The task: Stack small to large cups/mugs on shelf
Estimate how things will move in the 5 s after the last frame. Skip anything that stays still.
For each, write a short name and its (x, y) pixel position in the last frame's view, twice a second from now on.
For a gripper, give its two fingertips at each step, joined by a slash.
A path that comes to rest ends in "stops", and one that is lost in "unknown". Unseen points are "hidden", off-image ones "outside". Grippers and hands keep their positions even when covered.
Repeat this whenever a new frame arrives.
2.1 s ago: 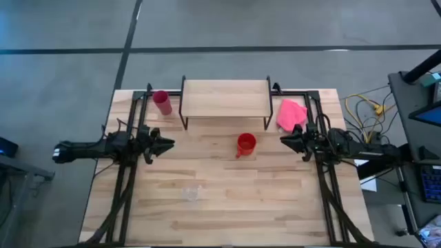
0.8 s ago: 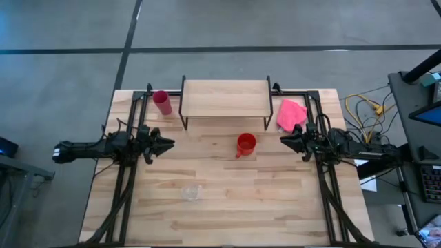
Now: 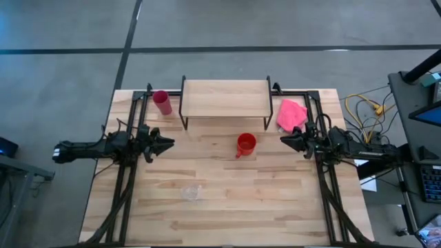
clear glass mug: (191, 193) (191, 193) (191, 193) (191, 193) (191, 193) hidden hidden hidden (194, 140) (194, 100) (195, 99)
robot's left gripper: (175, 142)/(175, 145) (169, 145)/(167, 148) (175, 132)/(175, 136) (194, 136)/(195, 140) (185, 174)/(186, 179) (187, 181)/(188, 186) (190, 183)/(191, 187) (189, 180)/(189, 180) (189, 119)/(189, 119) (186, 89)/(186, 89) (187, 90)/(187, 90)
robot's right gripper: (281, 140)/(280, 138) (293, 131)/(291, 131) (293, 125)/(292, 123) (264, 125)/(264, 122) (254, 128)/(255, 126) stops

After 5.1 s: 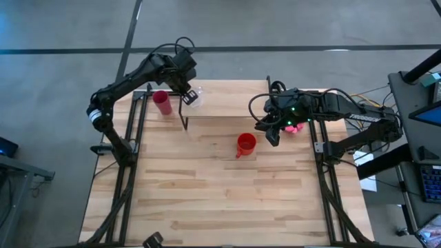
red mug: (246, 145) (246, 145) (246, 145) (246, 145) (246, 145) (246, 145) (246, 145) (245, 144) (243, 141) (233, 124) (226, 99)
robot's left gripper: (187, 89)/(187, 89) (187, 89)/(187, 89) (188, 85)/(190, 87) (192, 76)/(194, 79) (181, 93)/(183, 95) (179, 93)/(181, 95) stops
robot's right gripper: (254, 128)/(255, 125) (254, 128)/(255, 125) (254, 128)/(255, 125) (254, 128)/(255, 126) (253, 143)/(253, 141) (245, 155)/(245, 151) (244, 151)/(245, 147) (246, 152)/(246, 148) (245, 150)/(245, 150) (235, 129)/(235, 129) (228, 105)/(228, 105)

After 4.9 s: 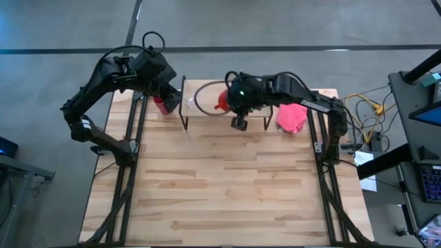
robot's left gripper: (178, 91)/(180, 94) (178, 91)/(180, 94) (178, 91)/(179, 94) (178, 91)/(179, 94) (178, 92)/(180, 94) (178, 92)/(180, 94) (167, 90)/(169, 93) (155, 101)/(158, 103) (157, 96)/(159, 99) (160, 96)/(162, 98) (163, 101)/(165, 103)
robot's right gripper: (230, 107)/(230, 107) (220, 105)/(220, 105) (221, 102)/(221, 102) (224, 102)/(224, 102) (225, 103)/(225, 101) (222, 102)/(223, 99) (231, 99)/(232, 97) (244, 104)/(244, 101) (246, 117)/(246, 114) (243, 121)/(244, 118) (243, 121)/(244, 118)

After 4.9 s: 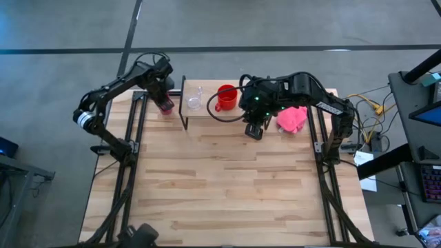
tall magenta cup: (163, 102) (161, 103) (158, 120) (192, 144) (222, 148) (227, 149) stops
robot's left gripper: (163, 101)/(164, 103) (163, 105)/(163, 105) (159, 123)/(159, 123) (187, 151)/(187, 151) (224, 149)/(224, 149) (229, 153)/(229, 153) (229, 154)/(229, 154) (228, 155)/(228, 155) (230, 154)/(230, 157) (232, 155)/(232, 158) (213, 138)/(213, 141)
robot's right gripper: (243, 121)/(244, 118) (243, 121)/(244, 118) (243, 121)/(244, 118) (248, 116)/(249, 113) (262, 103)/(263, 101) (272, 99)/(273, 96) (271, 100)/(272, 97) (271, 100)/(272, 97) (271, 100)/(272, 97) (268, 105)/(269, 102) (259, 134)/(259, 131)

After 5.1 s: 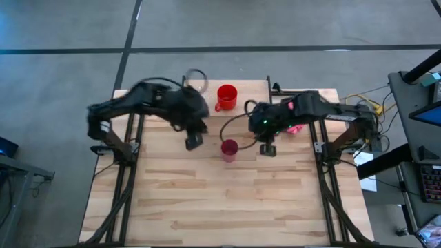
tall magenta cup: (229, 150) (229, 150) (229, 150) (228, 149) (232, 146) (242, 139) (252, 132) (259, 116) (260, 94) stops
robot's left gripper: (208, 129)/(209, 131) (190, 113)/(192, 116) (187, 117)/(188, 120) stops
robot's right gripper: (254, 138)/(254, 135) (239, 152)/(239, 149) (234, 158)/(233, 156) (230, 156)/(230, 153) (230, 157)/(229, 154) (228, 154)/(228, 152) (244, 146)/(244, 146) (253, 110)/(253, 110) (258, 95)/(258, 95) (255, 97)/(255, 97) (255, 97)/(255, 97)

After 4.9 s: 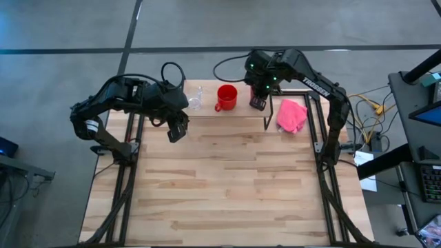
robot's left gripper: (188, 117)/(189, 120) (188, 117)/(189, 120) (188, 117)/(189, 120) (188, 117)/(189, 120) (188, 117)/(189, 120) (188, 117)/(189, 120) (188, 117)/(189, 120) (167, 100)/(169, 102) (164, 102)/(165, 104) (163, 115)/(163, 117) (160, 120)/(160, 122)
robot's right gripper: (255, 97)/(255, 96) (255, 98)/(255, 98) (254, 98)/(254, 98) (255, 99)/(256, 99) (255, 97)/(257, 93) (261, 95)/(263, 90) (285, 81)/(288, 77) (306, 94)/(307, 89) (294, 115)/(293, 110) (292, 133)/(289, 129) (291, 139)/(288, 136)

